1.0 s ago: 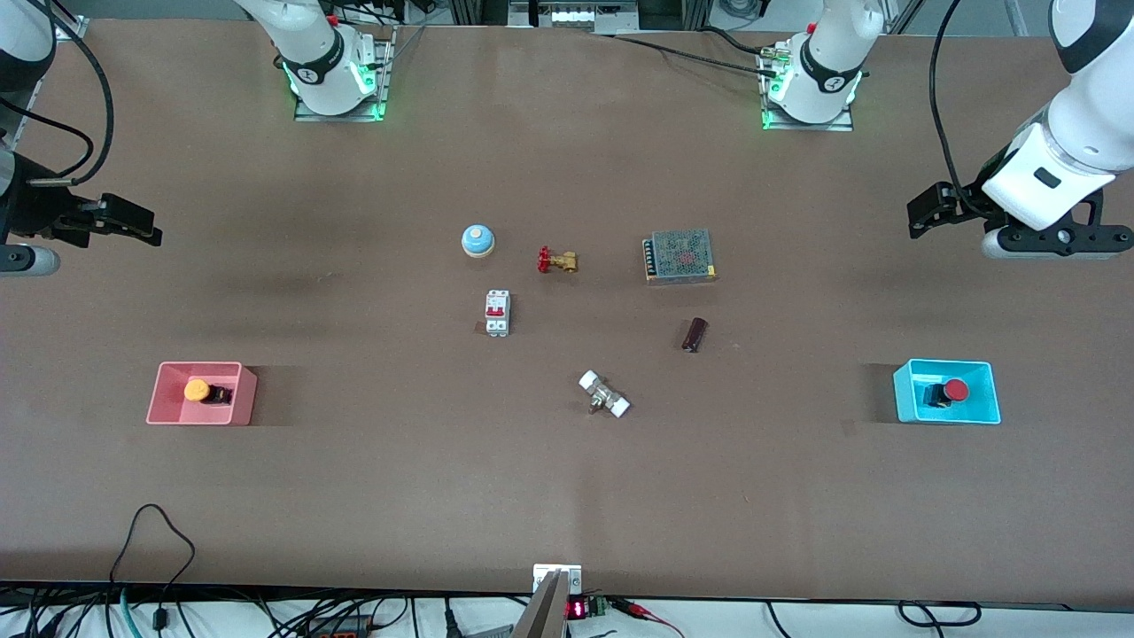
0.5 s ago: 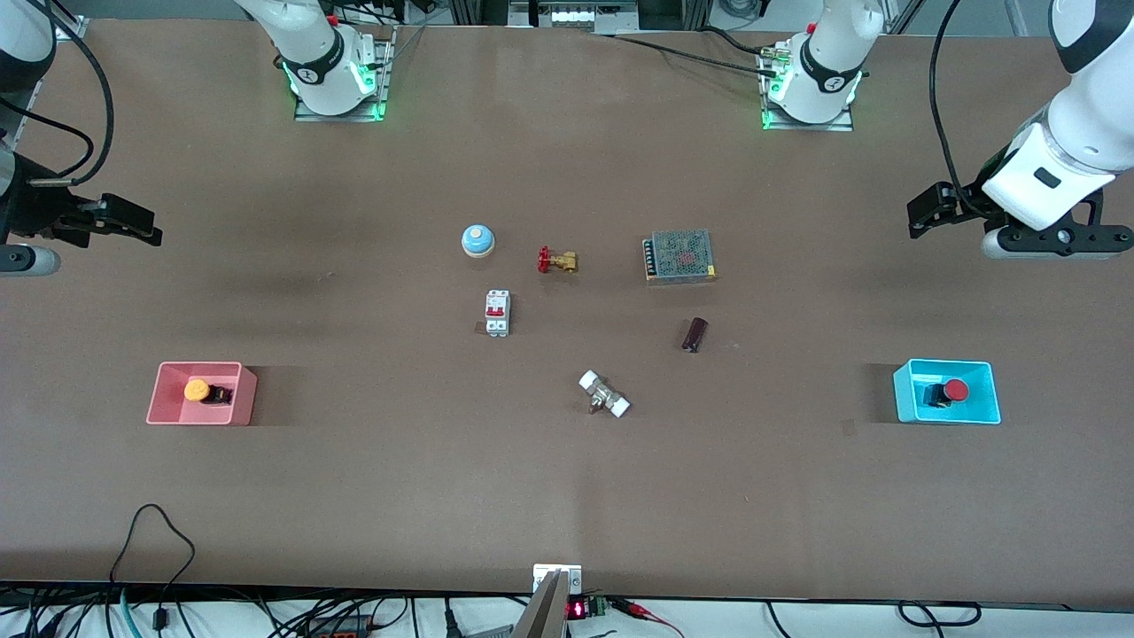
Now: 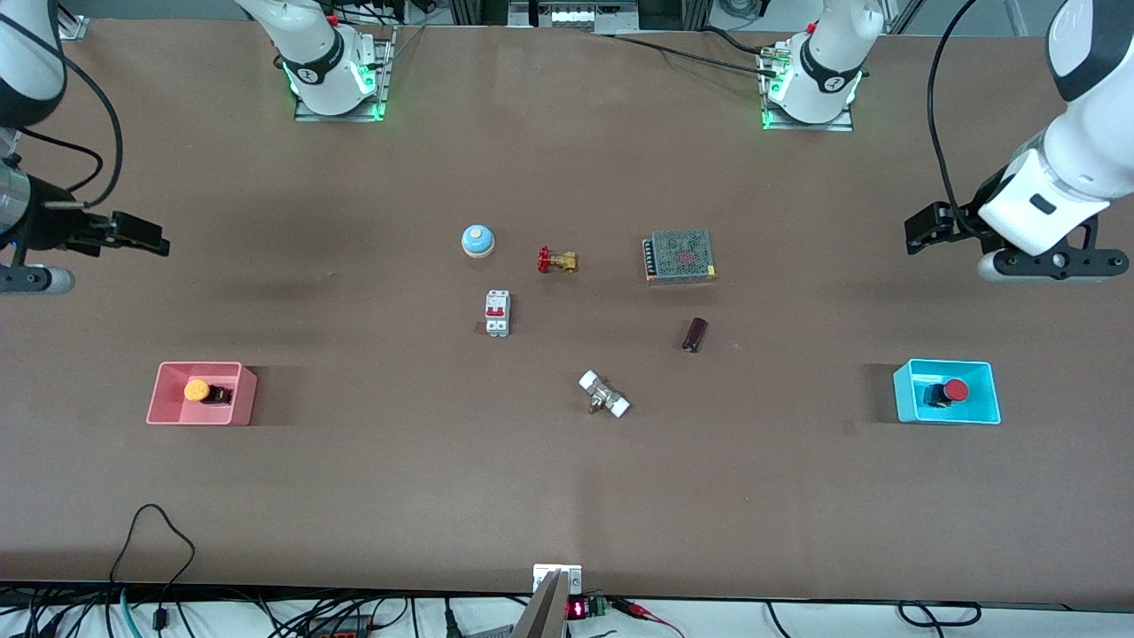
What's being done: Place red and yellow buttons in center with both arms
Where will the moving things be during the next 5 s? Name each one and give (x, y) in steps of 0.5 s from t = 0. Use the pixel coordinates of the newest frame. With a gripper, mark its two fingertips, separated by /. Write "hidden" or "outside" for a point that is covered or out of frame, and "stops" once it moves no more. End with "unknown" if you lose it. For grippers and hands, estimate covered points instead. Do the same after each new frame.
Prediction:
yellow push button: (207, 392) (207, 392) (207, 392) (207, 392) (207, 392) (207, 392) (207, 392) (207, 391) (206, 390) (197, 372) (239, 341)
red push button: (948, 392) (948, 392) (948, 392) (948, 392) (948, 392) (948, 392) (948, 392) (950, 393) (960, 396) (983, 375) (888, 349)
robot's left gripper: (910, 248)/(979, 248) (912, 269)/(977, 267) (961, 351)/(1021, 346) (940, 388)/(994, 387) (931, 395)/(981, 394) (928, 396)/(976, 395) (926, 399)/(967, 398) (927, 398)/(951, 398) (941, 405)/(960, 406) (975, 383)/(997, 383) (876, 352)/(896, 352)
robot's right gripper: (100, 250)/(163, 250) (118, 312)/(178, 313) (142, 353)/(197, 354) (157, 374)/(208, 376) (167, 397)/(217, 398) (172, 396)/(221, 397) (179, 396)/(228, 396) (190, 393)/(226, 394) (200, 392)/(221, 392) (194, 373)/(216, 373) (221, 337)/(245, 337)

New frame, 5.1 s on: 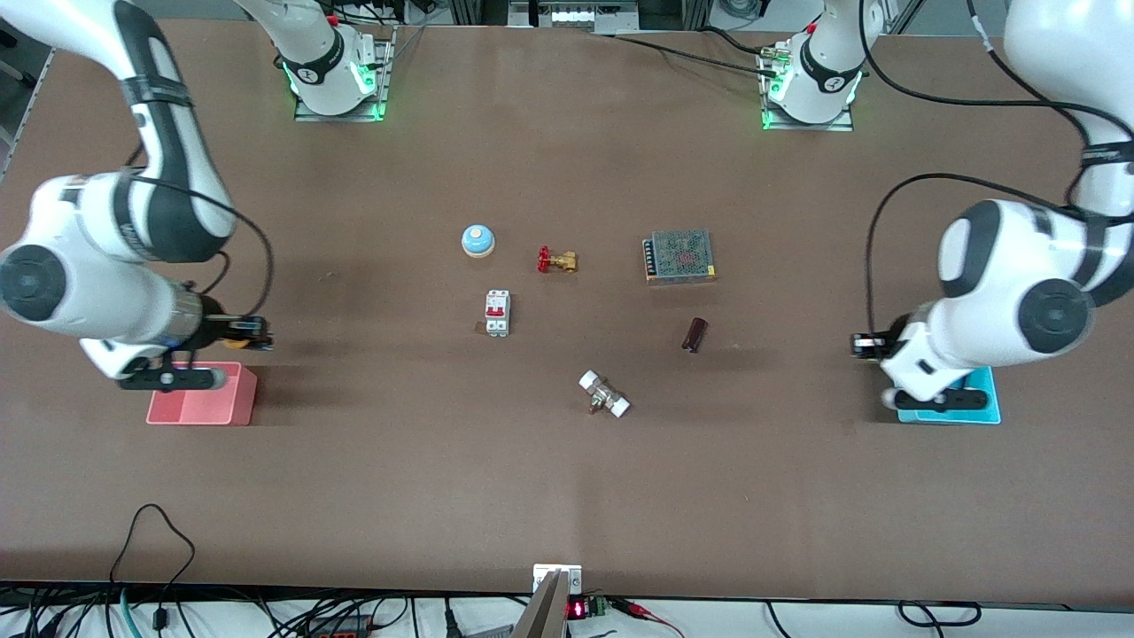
yellow push button: (246, 337) (367, 337) (396, 342) (406, 342) stops
red push button: (872, 346) (784, 328) (753, 316) (748, 310) hidden (755, 314) stops
robot's left gripper: (857, 349)/(877, 349) (774, 334)/(793, 333) (737, 321)/(753, 319) (744, 319)/(761, 318) (740, 319)/(768, 316) (745, 324)/(793, 320) (806, 315)/(867, 314) (844, 302)/(911, 304) (920, 279)/(989, 291) (923, 250)/(992, 260) (933, 244)/(1003, 253)
robot's right gripper: (238, 336)/(261, 337) (355, 339)/(377, 340) (390, 345)/(410, 347) (396, 344)/(416, 345) (397, 345)/(421, 346) (380, 350)/(427, 353) (299, 355)/(350, 356) (193, 309)/(249, 313) (150, 277)/(208, 283) (129, 258)/(188, 266) (129, 257)/(188, 265)

